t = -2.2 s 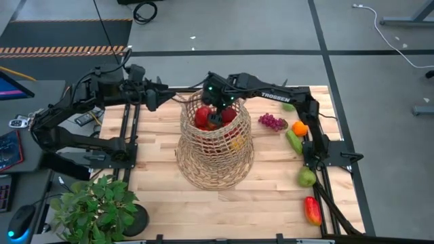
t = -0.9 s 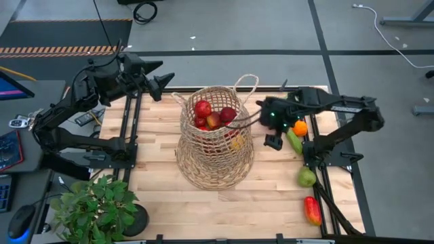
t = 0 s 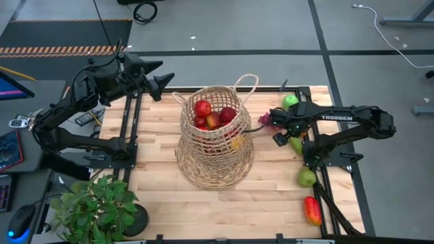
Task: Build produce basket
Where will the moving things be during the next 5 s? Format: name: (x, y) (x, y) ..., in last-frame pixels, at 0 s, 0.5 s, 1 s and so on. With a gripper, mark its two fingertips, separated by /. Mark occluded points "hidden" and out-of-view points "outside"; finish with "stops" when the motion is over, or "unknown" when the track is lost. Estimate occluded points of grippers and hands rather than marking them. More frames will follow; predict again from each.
long green gourd: (294, 142) (295, 142) (293, 143) (291, 143) (290, 144) (273, 119) (257, 93) (242, 78) (210, 81) (212, 62) (211, 59)
robot's left gripper: (163, 63)/(174, 74) (163, 63)/(174, 74) (163, 63)/(174, 74) (163, 63)/(174, 74) (163, 63)/(174, 74) (163, 63)/(174, 74) (163, 63)/(174, 74) (163, 63)/(174, 74) (163, 65)/(174, 76) (163, 76)/(174, 84) (164, 77)/(174, 85)
robot's right gripper: (284, 142)/(296, 134) (289, 138)/(301, 129) (287, 146)/(297, 135) (285, 147)/(291, 139) (282, 146)/(286, 142) (252, 135)/(253, 132) (251, 82)/(246, 79) (246, 70)/(241, 69) (210, 79)/(210, 73) (207, 66)/(211, 56) (207, 63)/(210, 54)

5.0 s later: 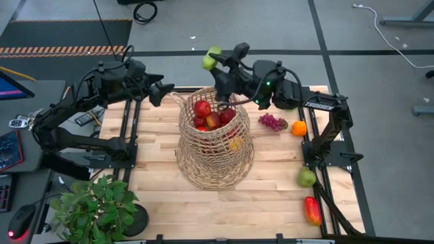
long green gourd: (211, 59) (205, 62) (200, 60) (195, 56) (195, 68) (203, 98) (211, 113) (212, 117) (209, 124) (212, 131) (214, 134)
robot's right gripper: (207, 63)/(210, 54) (202, 60)/(205, 53) (202, 79)/(198, 78) (204, 62)/(198, 61) (190, 63)/(192, 64) (199, 97)/(203, 95) (207, 112)/(211, 108) (209, 115)/(211, 108) (205, 126)/(206, 119) (205, 117)/(207, 102) (246, 150)/(239, 134)

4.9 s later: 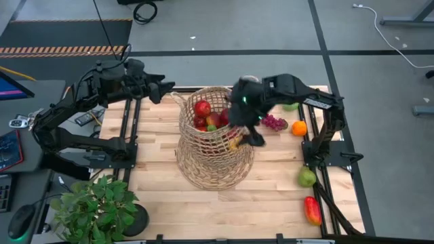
red-orange mango: (312, 211) (312, 211) (312, 211) (312, 211) (312, 211) (312, 211) (304, 222) (304, 216) (304, 211) stops
robot's right gripper: (235, 145)/(229, 129) (262, 170)/(260, 154) (288, 193)/(299, 183) (297, 207)/(311, 198) (302, 208)/(315, 199) (299, 209)/(309, 198) (285, 217)/(293, 207) (253, 198)/(256, 182) (261, 206)/(261, 188) (298, 217)/(299, 198) (309, 218)/(308, 198)

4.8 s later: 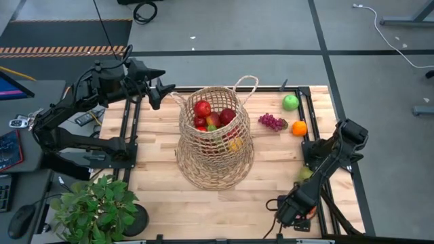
red-orange mango: (303, 211) (304, 211) (300, 202) hidden hidden (227, 78) (225, 84) (215, 85) (207, 90) (209, 103) (214, 113)
robot's left gripper: (165, 72)/(175, 85) (165, 72)/(175, 85) (165, 70)/(175, 83) (166, 65)/(175, 78) stops
robot's right gripper: (305, 223)/(304, 202) (304, 223)/(303, 203) (301, 214)/(301, 200) (273, 170)/(275, 156) (236, 101)/(238, 90) (226, 79)/(219, 73) (232, 84)/(217, 82) (208, 82)/(204, 77) (201, 99)/(207, 89) (204, 109)/(208, 98) (208, 115)/(212, 102)

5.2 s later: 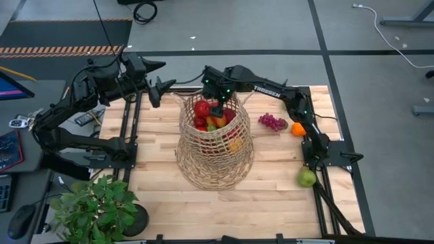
green pear: (307, 178) (307, 178) (307, 178) (307, 178) (307, 178) (307, 178) (307, 178) hidden hidden (293, 157) (296, 161)
robot's left gripper: (166, 64)/(175, 80) (166, 64)/(175, 80) (166, 64)/(175, 80) (166, 63)/(175, 79) (162, 71)/(168, 87) (149, 91)/(154, 104) (158, 104)/(165, 115) (158, 112)/(166, 120) (159, 113)/(166, 120) (160, 114)/(166, 122) (161, 115)/(167, 124)
robot's right gripper: (213, 112)/(217, 97) (233, 73)/(243, 57) (266, 85)/(276, 72) (278, 140)/(283, 127) (303, 174)/(301, 159) (308, 182)/(299, 168) (312, 183)/(302, 169) (306, 179)/(297, 165) (283, 168)/(280, 152) (275, 163)/(276, 147) (283, 166)/(283, 148)

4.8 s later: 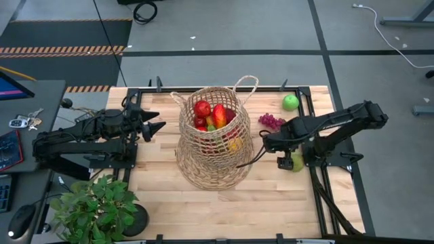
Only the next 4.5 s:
green pear: (294, 161) (298, 162) (298, 162) (286, 161) (274, 160) (260, 138) (243, 83) (229, 40) (226, 37) (224, 35)
robot's right gripper: (282, 162)/(283, 145) (290, 167)/(288, 150) (303, 174)/(296, 158) (303, 172)/(297, 158) (288, 171)/(284, 156) (248, 156)/(248, 139) (223, 90)/(227, 72) (226, 48)/(230, 36) (216, 61)/(216, 50) (226, 35)/(222, 35)

